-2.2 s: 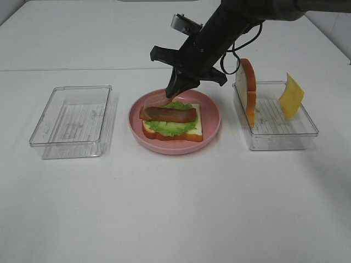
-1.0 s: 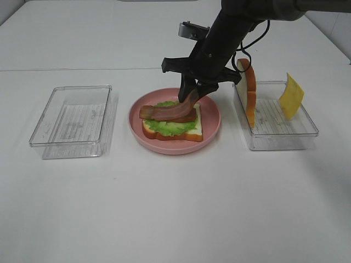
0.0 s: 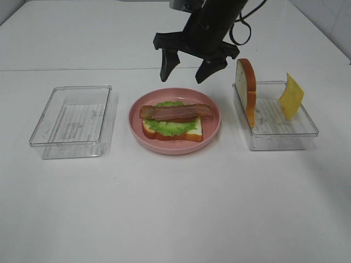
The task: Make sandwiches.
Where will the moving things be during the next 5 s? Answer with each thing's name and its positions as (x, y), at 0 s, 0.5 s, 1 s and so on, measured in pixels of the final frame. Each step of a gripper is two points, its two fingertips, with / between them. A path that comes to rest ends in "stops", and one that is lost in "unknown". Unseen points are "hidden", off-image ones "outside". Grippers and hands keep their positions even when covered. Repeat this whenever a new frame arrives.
yellow cheese slice: (291, 96) (291, 96) (291, 96) (291, 96) (291, 96) (291, 96) (291, 97) (292, 97) (291, 95) (287, 82) (277, 62)
black robot gripper: (163, 81)/(199, 83) outside (281, 9)/(323, 13) (281, 41)/(321, 44) (281, 85)/(317, 86) (282, 92)/(311, 94) (285, 99)/(306, 100) (295, 100)/(302, 98) (295, 98)/(299, 95) (291, 86)/(294, 84) (279, 65)/(283, 64)

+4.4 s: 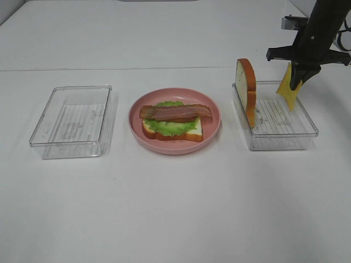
yellow cheese slice: (289, 87) (279, 66) (268, 45) (246, 35) (173, 64) (156, 84) (165, 103) (168, 112) (173, 113) stops
black robot gripper: (293, 90)/(297, 88) (281, 70)/(285, 68) (269, 49)/(273, 49) (246, 39)/(249, 39) (173, 68)/(177, 68) (155, 85)/(159, 85) (165, 103)/(168, 102) (171, 110)/(175, 110) (165, 105)/(187, 112) (158, 76)/(194, 88) (182, 49)/(221, 56)

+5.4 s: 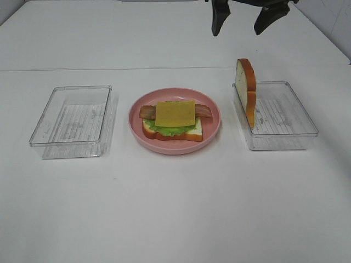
white bread slice: (246, 91) (246, 91) (246, 92) (249, 87) (252, 61) (241, 51) (170, 61) (164, 82) (162, 92) (167, 97) (168, 102)
black robot gripper: (215, 36)/(257, 34) (228, 53)/(268, 53) (228, 79)/(260, 78) (243, 80)/(254, 76) (248, 52)/(260, 49) (239, 40)/(253, 39) (173, 50)/(190, 54) (167, 70)/(181, 75) (164, 82)/(178, 86) (170, 85)/(183, 90) (172, 90)/(185, 94)

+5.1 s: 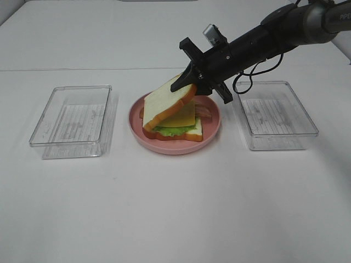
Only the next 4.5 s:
white bread slice: (168, 102) (174, 108) (177, 111) stops
black robot gripper: (172, 90)/(185, 95) (184, 84)/(214, 95) (210, 75)/(251, 81) (297, 75)/(350, 72) (335, 102)/(350, 100) outside outside outside outside outside

